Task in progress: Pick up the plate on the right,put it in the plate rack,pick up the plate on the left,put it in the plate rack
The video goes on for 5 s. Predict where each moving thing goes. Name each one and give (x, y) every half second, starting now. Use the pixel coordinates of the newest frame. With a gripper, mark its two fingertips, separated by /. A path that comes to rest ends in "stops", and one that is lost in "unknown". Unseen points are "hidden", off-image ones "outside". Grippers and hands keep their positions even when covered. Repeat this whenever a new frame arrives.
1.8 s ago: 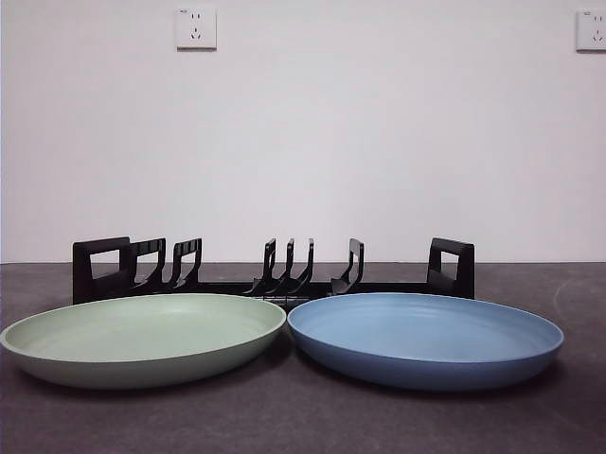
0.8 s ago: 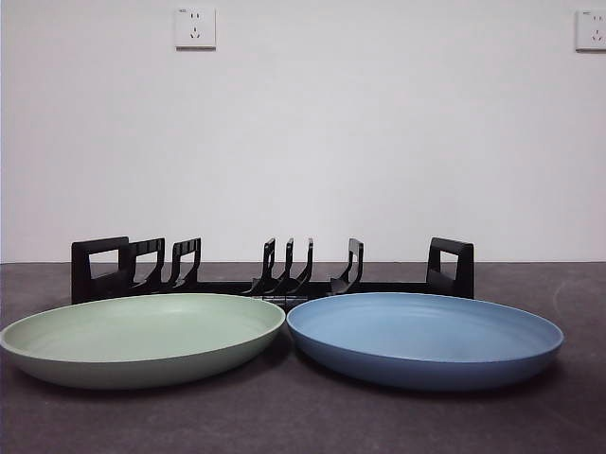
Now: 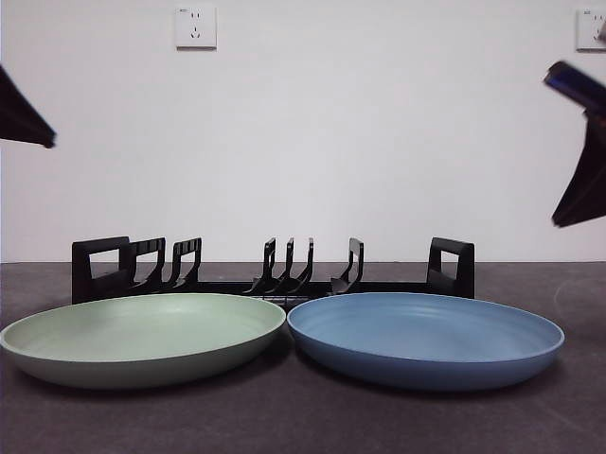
blue plate: (425, 340) (425, 340) (430, 309) (430, 260) (409, 172) (391, 170) (378, 158) (260, 127) (200, 105) (181, 124) (172, 170)
left gripper: (54, 138)/(51, 146) (133, 156)/(105, 179) (168, 134)/(141, 156) (220, 109)/(198, 126) (322, 105)/(309, 111) (356, 181)/(348, 175) (380, 175)/(375, 164) (306, 108)/(302, 99) (231, 53)/(223, 48) (198, 61)/(188, 57) (187, 106)/(178, 103)
right gripper: (554, 220)/(560, 226) (525, 280)/(557, 297) (530, 286)/(550, 296) (530, 262)/(540, 266) (509, 159)/(519, 164) (492, 149)/(502, 155) (464, 99)/(495, 110) (480, 15)/(513, 25) (488, 0)/(523, 11) (484, 9)/(520, 24) (481, 17)/(518, 34)

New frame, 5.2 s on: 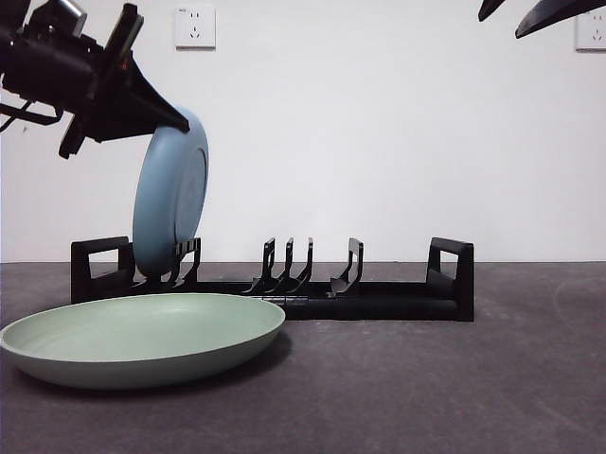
blue plate: (170, 192) (168, 210) (171, 214) stops
pale green plate: (143, 340) (143, 340) (143, 340) (143, 340) (143, 340) (143, 342) (146, 329) (196, 219) (262, 197) (269, 171) (295, 175)
left gripper: (187, 129)/(178, 126) (188, 147)/(178, 145) (187, 112)/(160, 136) (166, 0)/(140, 14) outside outside outside outside (244, 68)/(227, 76) (295, 199)/(283, 195) (302, 211)/(296, 199)
right gripper: (480, 20)/(517, 37) (479, 21)/(516, 37) (425, 46)/(458, 71) (313, 167)/(348, 195) (264, 303)/(300, 322) (267, 334)/(284, 344) (281, 316)/(289, 319) (320, 215)/(328, 217) (369, 195)/(376, 197) (378, 173)/(386, 175) (399, 146)/(408, 150)

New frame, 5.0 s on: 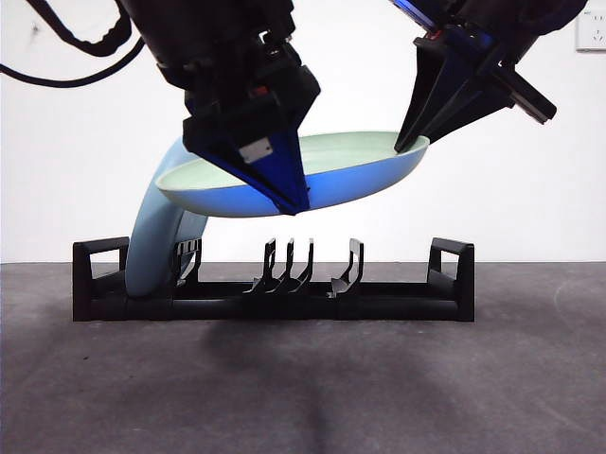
pale green plate: (293, 175) (359, 178) (383, 96) (335, 143) (340, 216) (347, 219) stops
left gripper: (298, 212)/(293, 200) (381, 191)/(376, 180) (411, 39)/(402, 34) (352, 87)/(343, 83) (343, 121)/(329, 121) (300, 25)/(274, 32) outside (9, 23)/(6, 35) (14, 36)/(10, 48) (20, 55)/(14, 66) outside
right gripper: (397, 150)/(404, 153) (454, 51)/(487, 72) (526, 8)/(561, 22) (531, 10)/(568, 23) (537, 15)/(567, 26) (552, 27)/(566, 32) outside outside outside outside outside

